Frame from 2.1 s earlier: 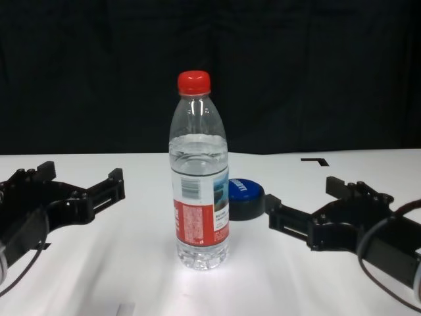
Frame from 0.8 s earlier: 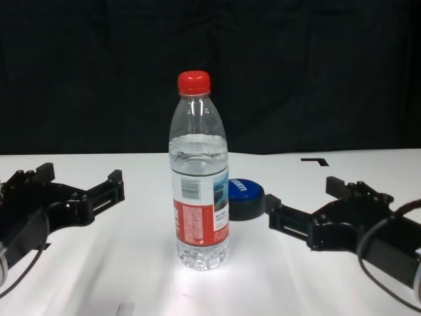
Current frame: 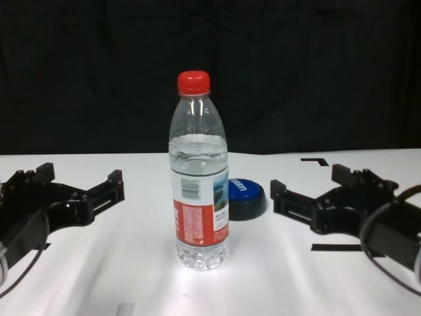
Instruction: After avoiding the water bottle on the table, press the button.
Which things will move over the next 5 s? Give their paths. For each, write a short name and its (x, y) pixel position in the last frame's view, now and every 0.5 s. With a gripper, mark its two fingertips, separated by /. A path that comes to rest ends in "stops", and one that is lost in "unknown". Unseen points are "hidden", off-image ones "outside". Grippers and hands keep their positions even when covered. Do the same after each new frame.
robot's right gripper: (279, 166)/(338, 154) (288, 146)/(347, 136) (286, 139)/(343, 130) (277, 133)/(332, 123) (266, 131)/(319, 121) (256, 135)/(307, 125) (251, 136)/(300, 126) (250, 133)/(298, 123) (246, 131)/(293, 121) (243, 134)/(289, 124) (242, 142)/(287, 130)

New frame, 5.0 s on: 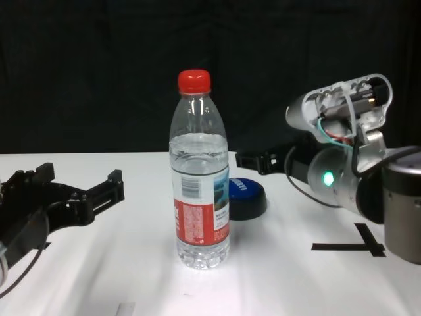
robot's right gripper: (242, 142)/(287, 130) (244, 150)/(289, 138) (249, 158)/(294, 145) (251, 163)/(295, 151) (249, 160)/(293, 147) (246, 162)/(289, 150) (244, 172)/(288, 159) (246, 167)/(290, 155) (248, 144)/(293, 134) (254, 130)/(302, 120) (266, 132)/(317, 121)

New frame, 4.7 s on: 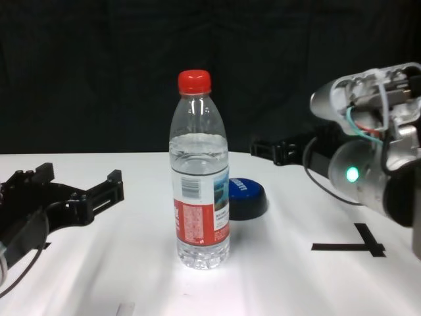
robot's right gripper: (259, 129)/(308, 119) (271, 135)/(323, 124) (280, 143)/(334, 131) (286, 145)/(340, 133) (290, 145)/(346, 133) (295, 146)/(350, 134) (298, 148)/(354, 136) (300, 152)/(356, 140) (299, 159)/(355, 147) (296, 164)/(353, 152) (290, 165)/(347, 152)

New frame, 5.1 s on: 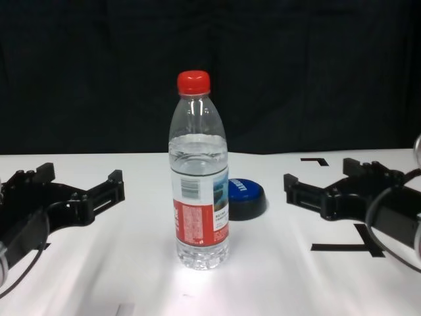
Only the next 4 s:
robot's right gripper: (287, 165)/(344, 152) (273, 169)/(329, 154) (261, 176)/(317, 159) (257, 179)/(312, 162) stops

